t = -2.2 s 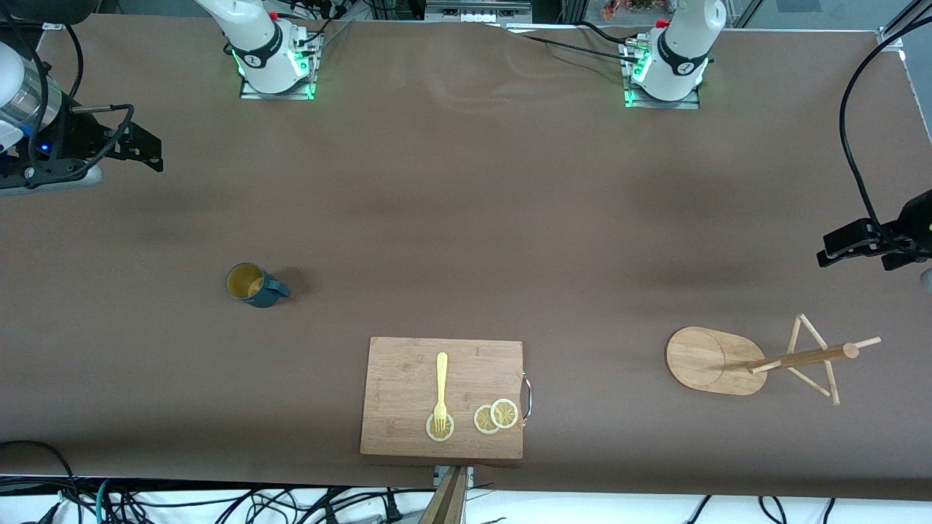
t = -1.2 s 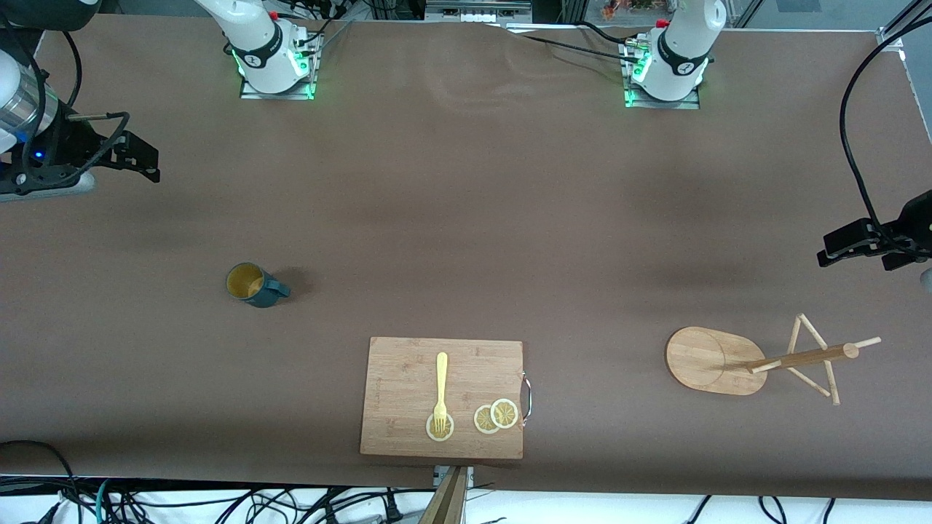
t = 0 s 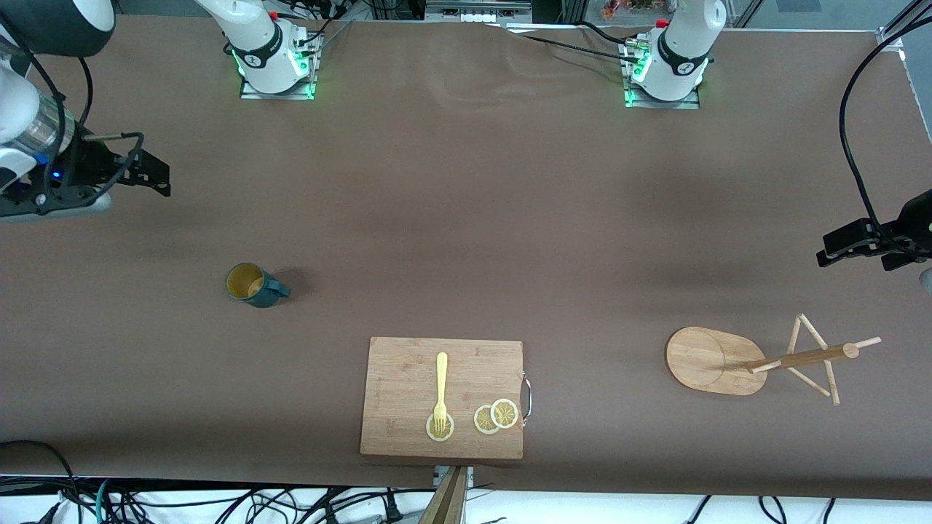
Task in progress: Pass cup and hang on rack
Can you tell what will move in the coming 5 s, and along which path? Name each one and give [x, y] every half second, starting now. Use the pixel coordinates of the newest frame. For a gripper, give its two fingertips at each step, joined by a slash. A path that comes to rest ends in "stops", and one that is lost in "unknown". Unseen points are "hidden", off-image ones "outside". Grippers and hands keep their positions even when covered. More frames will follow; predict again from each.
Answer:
teal cup with yellow interior: [256, 285] [256, 285] [256, 285] [256, 285] [256, 285] [260, 286] [295, 289] [424, 256] [505, 235] [523, 230] [536, 227]
robot's left gripper: [820, 260]/[880, 263] [820, 260]/[880, 263] [820, 260]/[879, 263] [814, 260]/[873, 264] [812, 261]/[871, 265] [810, 262]/[869, 265] [812, 259]/[871, 263] [807, 239]/[866, 243] [786, 229]/[842, 234] [779, 222]/[833, 227] [761, 205]/[813, 215]
robot's right gripper: [103, 197]/[161, 190] [142, 227]/[193, 221] [160, 270]/[207, 264] [182, 291]/[224, 287] [197, 285]/[235, 281] [220, 284]/[228, 283] [258, 292]/[260, 292] [388, 259]/[390, 259] [508, 221]/[510, 221] [513, 222]/[515, 222] [506, 223]/[524, 222]

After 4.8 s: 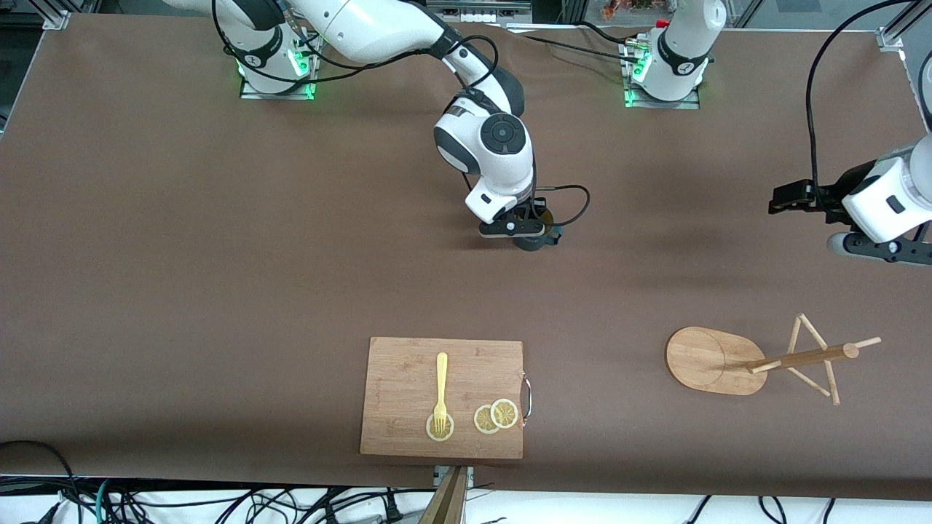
robot's left gripper: [772, 208]/[825, 216] [728, 197]/[776, 216] [679, 182]/[716, 213] [637, 200]/[657, 240] [609, 225]/[617, 268] [584, 233]/[586, 273] [572, 227]/[573, 265] [563, 220]/[566, 256] [554, 218]/[557, 253] [550, 216]/[553, 247] [545, 224]/[546, 238]
robot's right gripper: [506, 223]/[521, 223] [491, 214]/[518, 215] [328, 248]/[379, 255] [164, 210]/[220, 213] [154, 189]/[206, 191] [142, 199]/[197, 202] stops

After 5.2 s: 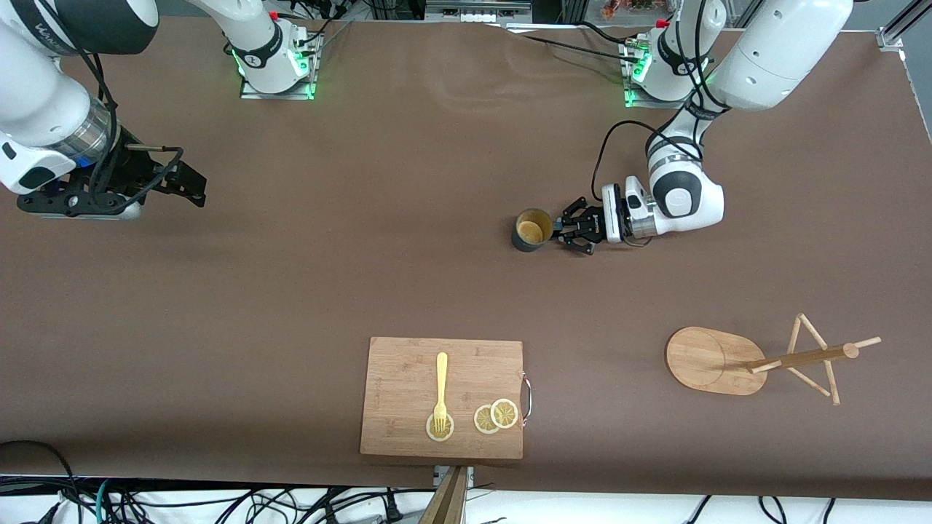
teal cup with yellow interior: [533, 230] [589, 223] [645, 216] [712, 225] [760, 254] [780, 285] [792, 305] [799, 314] [799, 318] [795, 323] [792, 326]
robot's left gripper: [546, 230]/[547, 238] [564, 229]/[565, 237] [645, 197]/[645, 205] [725, 191]/[721, 197] [776, 230]/[768, 233] [782, 257]/[772, 259] [797, 278]/[787, 280] [802, 285]/[791, 287] [800, 288]/[788, 290] [817, 285]/[774, 291] [810, 256]/[767, 263]

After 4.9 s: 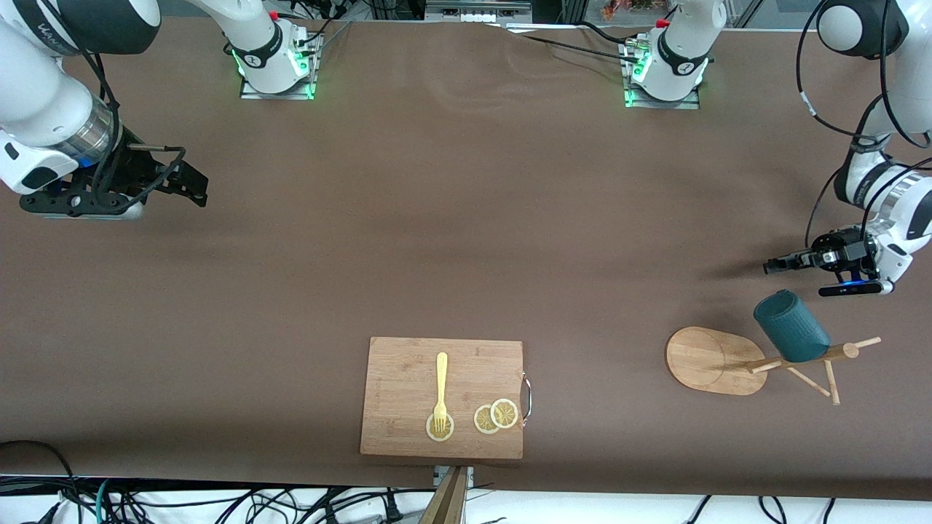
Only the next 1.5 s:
robot's left gripper: [809, 263]/[766, 270] [816, 217]/[780, 228] [806, 188]/[798, 199] [778, 193]/[806, 198]

